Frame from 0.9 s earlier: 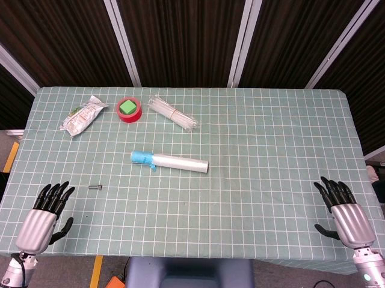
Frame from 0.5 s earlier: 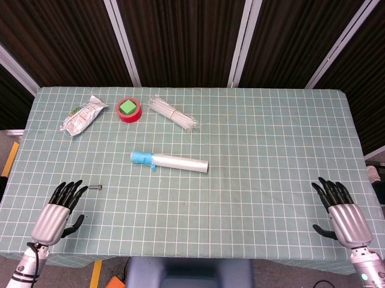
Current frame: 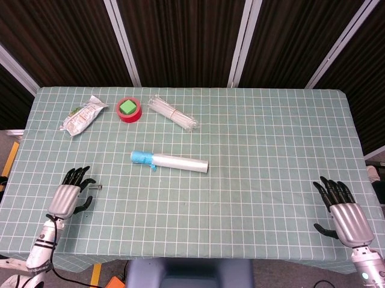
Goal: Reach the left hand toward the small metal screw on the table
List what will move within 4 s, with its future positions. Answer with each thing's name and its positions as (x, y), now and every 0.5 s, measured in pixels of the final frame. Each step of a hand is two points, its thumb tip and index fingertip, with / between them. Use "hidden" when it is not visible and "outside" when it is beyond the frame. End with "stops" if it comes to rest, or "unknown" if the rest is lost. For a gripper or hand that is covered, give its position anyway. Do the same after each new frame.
small metal screw: (96, 187) (96, 187) (96, 187) (96, 187) (96, 187) (102, 187) (109, 188) (113, 190) (113, 191)
left robot hand: (91, 197)/(96, 182) (89, 191)/(92, 181) (90, 191)/(91, 185) (90, 189)/(91, 186) (91, 188)/(91, 185) (97, 188)/(98, 184) (105, 189)/(106, 186) (109, 191)/(111, 187) (111, 192)/(112, 187)

